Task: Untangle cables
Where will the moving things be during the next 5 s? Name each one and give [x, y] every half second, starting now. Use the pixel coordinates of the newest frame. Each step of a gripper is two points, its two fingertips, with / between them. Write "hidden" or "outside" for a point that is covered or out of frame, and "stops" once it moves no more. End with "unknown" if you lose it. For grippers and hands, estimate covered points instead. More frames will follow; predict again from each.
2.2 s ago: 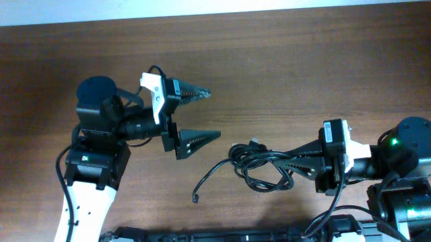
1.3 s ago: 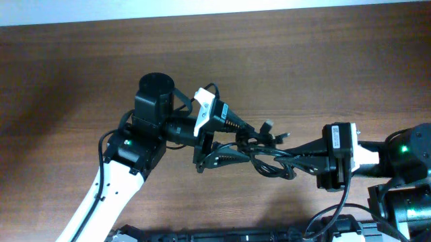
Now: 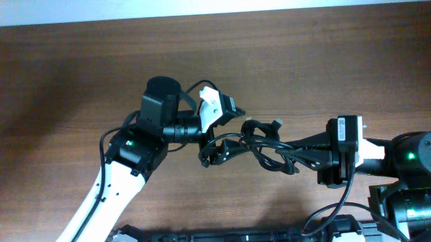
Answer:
tangled black cables: [264, 145] [260, 144] [256, 146] [258, 135] [261, 127] [270, 133] [259, 137] [252, 122] [257, 114] [256, 110] [239, 80]
robot's left gripper: [245, 115]/[253, 148] [244, 98]/[255, 135] [255, 118]/[254, 156] [249, 122]/[249, 123] [246, 130]/[247, 131] [251, 146]/[251, 147] [249, 136]/[249, 137] [239, 117]/[240, 118] [246, 110]/[246, 111] [249, 110]/[249, 111] [228, 88]/[228, 88]
robot's right gripper: [278, 148]/[278, 148] [277, 147]/[277, 147] [273, 134]/[273, 134] [272, 117]/[272, 117] [296, 87]/[296, 87] [290, 79]/[290, 78] [275, 109]/[297, 84] [274, 132]/[296, 114] [272, 137]/[294, 118] [266, 149]/[274, 122] [269, 129]/[283, 114]

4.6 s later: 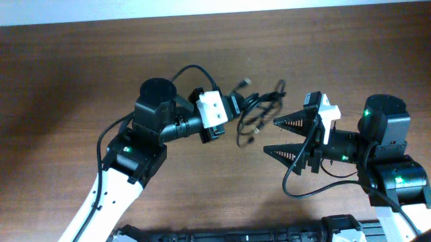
tangled black cables: [256, 109] [234, 73] [253, 88] [256, 97] [259, 93] [249, 94] [258, 104] [258, 109] [266, 120] [276, 135] [277, 144]
robot's left gripper: [244, 105]/[244, 106] [229, 83]/[229, 83] [250, 97]/[249, 98] [252, 98]/[252, 98] [253, 91]/[253, 92] [243, 91]/[243, 92] [253, 103]/[253, 104] [248, 114]/[248, 114] [243, 124]/[243, 125] [255, 150]/[255, 151] [246, 168]/[246, 169]
robot's right gripper: [266, 148]/[274, 123] [270, 124]/[284, 111] [271, 107]/[288, 104] [272, 104]/[290, 104] [285, 118]/[291, 119] [277, 106]/[292, 103] [281, 103]/[286, 101] [287, 83]/[287, 83] [296, 75]/[297, 75] [305, 70]/[305, 69] [317, 68]/[317, 68]

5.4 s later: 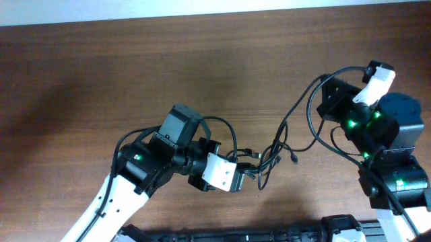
tangled black cables: [275, 151] [273, 167] [268, 170] [262, 135] [275, 122] [285, 119] [292, 130] [294, 142] [283, 135] [281, 129] [275, 121]
robot's left gripper: [238, 171]/[238, 172] [242, 178]/[242, 179] [244, 180]/[243, 181] [242, 135]/[242, 136] [262, 116]/[262, 117] [276, 117]/[276, 118] [276, 125]/[276, 126] [284, 144]/[283, 145] [272, 122]/[272, 123] [263, 104]/[264, 105] [253, 98]/[254, 99]
robot's right gripper: [324, 78]/[324, 78] [335, 93]/[335, 93] [334, 98]/[334, 98] [312, 112]/[331, 119] [282, 134]/[302, 125] [288, 135]/[308, 130] [318, 124]/[343, 130] [308, 119]/[329, 118] [302, 124]/[316, 123] [297, 129]/[310, 127] [318, 120]/[330, 124]

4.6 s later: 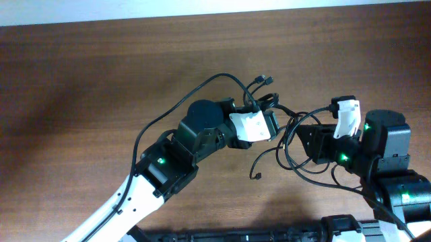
tangled black cables: [281, 128] [274, 119] [269, 117] [263, 117] [271, 147] [278, 149] [276, 143] [269, 140] [263, 138] stops
robot's left gripper: [263, 104]/[263, 105] [253, 98]/[253, 99] [255, 98]/[256, 99] [227, 72]/[228, 72] [256, 131]/[257, 132] [271, 134]/[269, 152] [249, 99]/[262, 98] [271, 101]/[276, 98] [260, 99]/[261, 99] [249, 100]/[249, 100] [273, 109]/[273, 109]
robot's right gripper: [298, 128]/[310, 127] [319, 118]/[331, 122] [306, 102]/[335, 110] [297, 107]/[328, 106] [271, 150]/[285, 115] [276, 139]/[276, 138] [295, 90]/[296, 90] [288, 97]/[288, 97] [281, 105]/[297, 89] [282, 137]/[300, 119] [288, 129]/[292, 125]

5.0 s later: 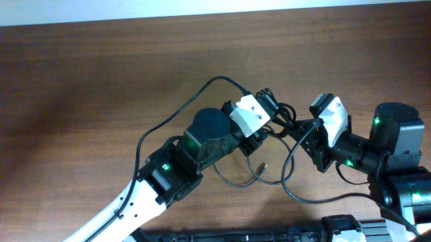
tangled black cables: [265, 138] [268, 140] [269, 142] [269, 144] [269, 145] [271, 130] [265, 126] [269, 136] [275, 138] [276, 139] [261, 124]
robot's left gripper: [273, 109]/[273, 109] [268, 107]/[268, 107] [258, 100]/[258, 100] [266, 108]/[266, 108] [268, 109]/[268, 109] [252, 98]/[252, 98] [240, 94]/[240, 94] [259, 109]/[259, 109] [261, 111]/[261, 111] [257, 113]/[257, 113] [222, 102]/[222, 102]
robot's right gripper: [288, 129]/[292, 125] [296, 121]/[296, 121] [307, 116]/[319, 113] [286, 122]/[298, 109] [293, 114]/[294, 114] [311, 108]/[313, 107] [286, 125]/[304, 107] [291, 113]/[292, 112] [307, 103]/[307, 102] [309, 110]/[309, 110] [325, 105]/[335, 106]

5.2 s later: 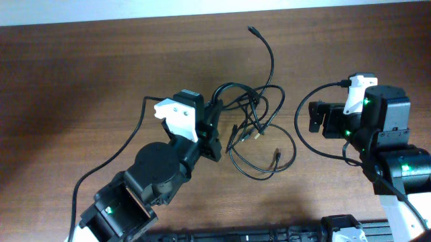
tangled black cables: [255, 118] [255, 118] [256, 124] [236, 108] [238, 101] [257, 102] [239, 93] [209, 83] [231, 94] [263, 111] [257, 126]
robot's left gripper: [220, 101]/[220, 101] [219, 100]/[219, 100] [223, 107]/[223, 107] [198, 95]/[198, 95] [209, 90]/[209, 90] [238, 88]/[238, 88] [217, 79]/[217, 79] [185, 74]/[185, 74] [210, 80]/[210, 80] [244, 93]/[244, 93] [169, 106]/[191, 93]
robot's right gripper: [310, 105]/[348, 106] [274, 114]/[300, 89] [302, 84]/[339, 83] [270, 126]/[293, 108] [265, 136]/[279, 110] [264, 128]/[268, 117] [265, 130]/[265, 130] [261, 142]/[274, 121] [262, 131]/[281, 107] [269, 108]/[271, 105] [269, 103]/[269, 102]

